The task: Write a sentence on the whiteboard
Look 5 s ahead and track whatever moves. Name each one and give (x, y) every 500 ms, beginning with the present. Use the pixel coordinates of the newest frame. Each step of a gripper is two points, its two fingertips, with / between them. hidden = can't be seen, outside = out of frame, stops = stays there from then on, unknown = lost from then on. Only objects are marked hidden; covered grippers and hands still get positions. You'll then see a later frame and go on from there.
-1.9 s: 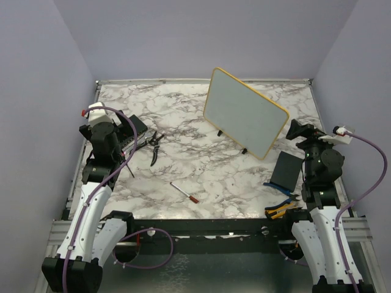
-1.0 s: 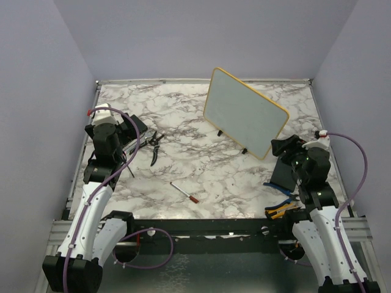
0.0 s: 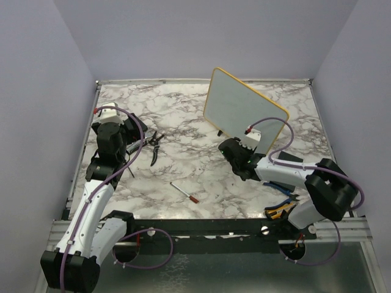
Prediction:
yellow-framed whiteboard: (245, 114) (245, 114) (245, 114) (245, 114) (245, 114) (234, 119) (223, 124) (213, 129) stops
robot's left gripper: (115, 129)/(138, 123) (117, 128)/(141, 123) (118, 128)/(141, 123) (118, 129)/(141, 124) (118, 129)/(141, 124) (118, 129)/(141, 124) (119, 129)/(142, 124) (121, 129)/(144, 125) (139, 128)/(160, 128) (158, 129)/(175, 134) (165, 132)/(182, 139)
robot's right gripper: (232, 151)/(241, 155) (238, 150)/(247, 154) (242, 151)/(249, 154) (244, 150)/(248, 152) (246, 151)/(247, 151) (246, 153)/(247, 153) (240, 155)/(241, 155) (231, 157)/(232, 157) (221, 161)/(234, 157) (219, 158)/(236, 153) (223, 146)/(243, 140)

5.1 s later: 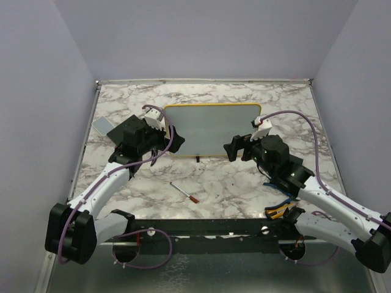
yellow-framed whiteboard: (211, 130) (217, 130) stops
white marker pen: (183, 192) (183, 192) (183, 192) (183, 192) (183, 192) (184, 191) (189, 184) (194, 153) (197, 136) (202, 129) (203, 133)
red marker cap: (194, 200) (194, 200) (194, 200) (194, 200) (194, 200) (194, 199) (197, 192) (196, 167) (195, 152) (197, 147) (198, 149)
robot's left gripper: (167, 132)/(184, 139) (174, 133)/(191, 141) (163, 133)/(182, 140) (123, 133)/(146, 129) (111, 134)/(134, 128) (111, 134)/(134, 128) (112, 133)/(135, 127) (149, 124)/(168, 132) (192, 147)/(202, 159) (199, 147)/(204, 153) (202, 149)/(202, 150)
robot's right gripper: (225, 145)/(245, 139) (225, 147)/(245, 141) (215, 159)/(229, 150) (183, 190)/(192, 182) (176, 190)/(181, 185) (176, 191)/(180, 187) (184, 180)/(184, 180) (193, 138)/(194, 138) (202, 123)/(202, 123) (202, 123)/(203, 123) (195, 127)/(212, 124)

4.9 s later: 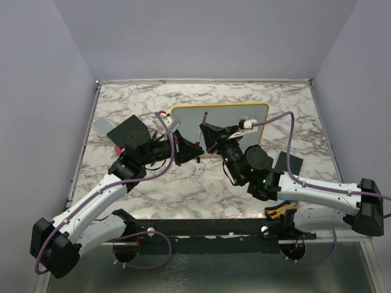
white marker pen: (202, 129) (210, 147) (218, 165) (221, 172) (222, 174) (223, 175) (226, 173) (231, 170) (238, 167) (242, 164) (242, 159)
red marker cap: (197, 146) (201, 160) (206, 172) (208, 178) (208, 181) (209, 181) (211, 178) (215, 174) hidden hidden hidden
robot's left gripper: (203, 149)/(203, 150) (201, 159)/(202, 160) (209, 179)/(209, 180) (210, 182)/(210, 183) (209, 186)/(209, 187) (210, 187)/(210, 188) (211, 181)/(211, 182) (217, 176)/(218, 177) (205, 184)/(205, 185) (203, 184)/(204, 186) (201, 191)/(204, 193)
robot's right gripper: (202, 124)/(203, 124) (215, 125)/(235, 120) (217, 155)/(233, 144) (214, 177)/(222, 170) (216, 177)/(220, 173) (219, 178)/(220, 177) (222, 173)/(223, 173) (229, 170)/(230, 169) (241, 165)/(242, 164) (242, 164)/(243, 163) (241, 158)/(242, 158)

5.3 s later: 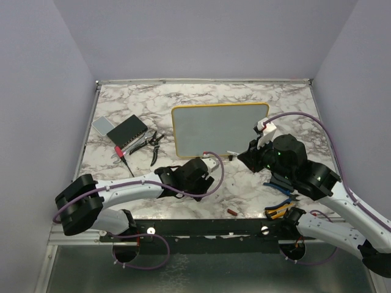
white marker pen: (242, 156) (242, 154) (240, 153) (234, 151) (220, 145) (206, 139) (201, 133) (198, 134) (197, 134) (196, 128) (195, 124)
robot's left gripper: (197, 186)/(205, 194) (187, 160)/(200, 168) (173, 108)/(189, 114) (146, 93)/(161, 95) (149, 108)/(161, 111) (172, 112)/(179, 118) (175, 114)/(179, 118) (175, 119)/(177, 121) (176, 121)/(176, 121) stops
robot's right gripper: (240, 155)/(241, 154) (241, 153)/(242, 152) (240, 153)/(241, 153) (235, 151)/(236, 150) (214, 145)/(214, 145) (205, 138)/(206, 137) (199, 133)/(200, 132) (198, 134)/(199, 134) (196, 134)/(197, 134) (197, 128)/(198, 127) (195, 125)/(196, 124)

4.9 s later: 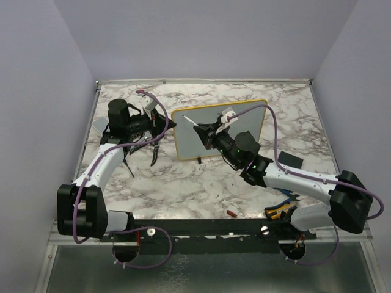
white marker pen: (195, 124) (192, 125) (194, 129) (196, 130) (194, 137) (196, 135) (197, 132) (199, 132) stops
robot's right gripper: (196, 125)/(197, 124) (193, 125)/(194, 124) (194, 128)/(195, 127) (197, 130)/(198, 130) (193, 138)/(194, 137) (200, 131)/(201, 130) (198, 132)/(199, 131) (199, 130)/(200, 130) stops

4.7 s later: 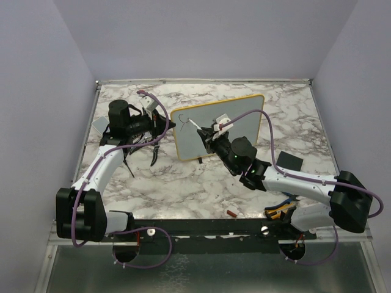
white marker pen: (200, 128) (201, 133) (202, 137) (205, 135) (206, 133) (204, 131) (204, 130) (205, 135) (205, 133) (207, 130) (209, 130)
robot's right gripper: (199, 128)/(200, 128) (201, 134)/(202, 134) (201, 136)/(202, 135) (204, 134)/(205, 133) (205, 132)/(206, 132) (203, 131)/(204, 130) (203, 130)/(204, 129) (204, 135)/(205, 135) (204, 131)/(205, 131) (205, 129)/(207, 129) (208, 130)/(209, 129)

